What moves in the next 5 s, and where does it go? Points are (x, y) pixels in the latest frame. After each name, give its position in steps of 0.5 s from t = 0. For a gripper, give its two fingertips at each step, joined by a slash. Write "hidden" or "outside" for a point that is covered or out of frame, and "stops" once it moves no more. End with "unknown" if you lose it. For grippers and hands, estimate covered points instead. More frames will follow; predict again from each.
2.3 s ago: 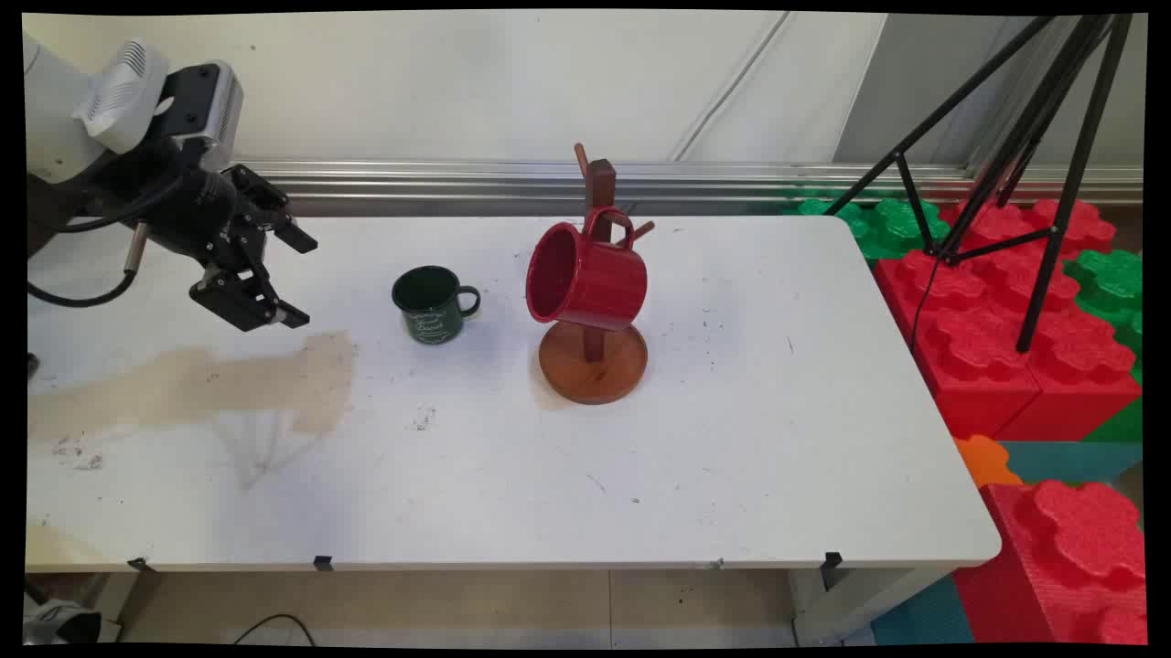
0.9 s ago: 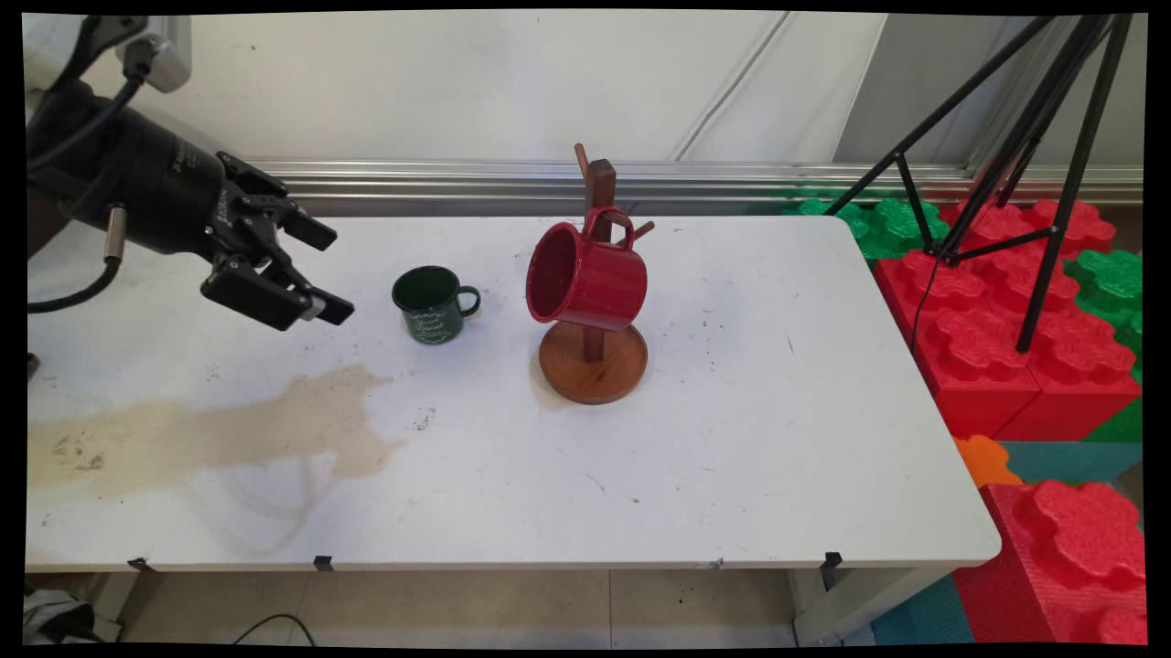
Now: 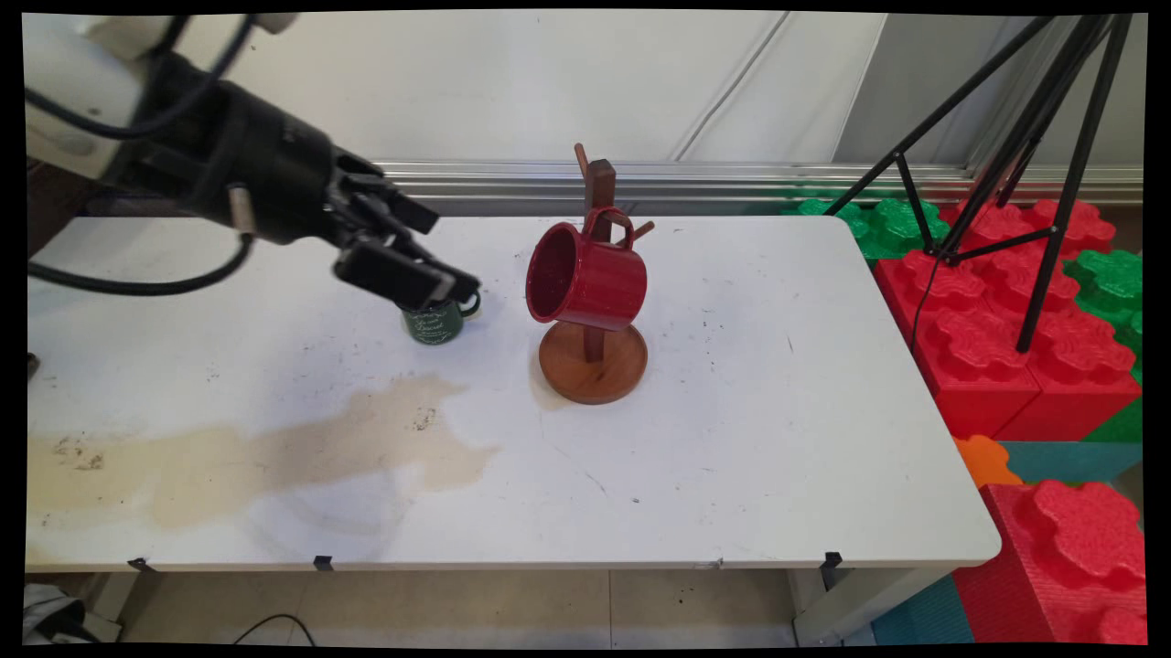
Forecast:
black robot gripper: (474, 289)/(434, 223) (525, 298)/(489, 240) (575, 308)/(543, 257) (613, 314)/(579, 269) (629, 320)/(592, 273) (633, 320)/(599, 278) (629, 313)/(605, 283) (625, 307)/(610, 288) (621, 302)/(610, 287) (617, 308)/(606, 292) (625, 318)/(615, 302)

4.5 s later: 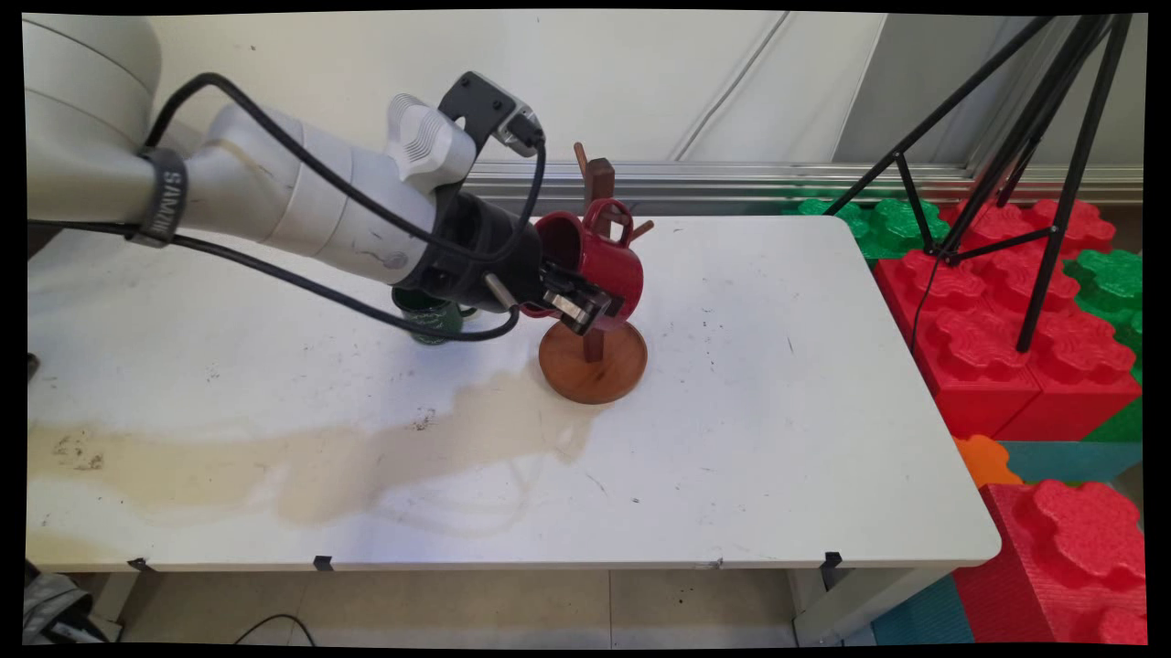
red mug: (584, 269) (597, 272) (573, 291) (532, 307) (443, 307) (387, 318) (359, 331) (372, 345) (382, 354) (391, 361) (401, 367)
black robot gripper: (617, 309)/(606, 292) (625, 319)/(616, 303) (589, 343)/(583, 326) (539, 362)/(536, 344) (448, 362)/(446, 344) (388, 372)/(387, 354) (357, 382)/(357, 364) (372, 390)/(372, 373) (383, 396)/(383, 380) (394, 400)/(394, 385) (408, 402)/(406, 387)

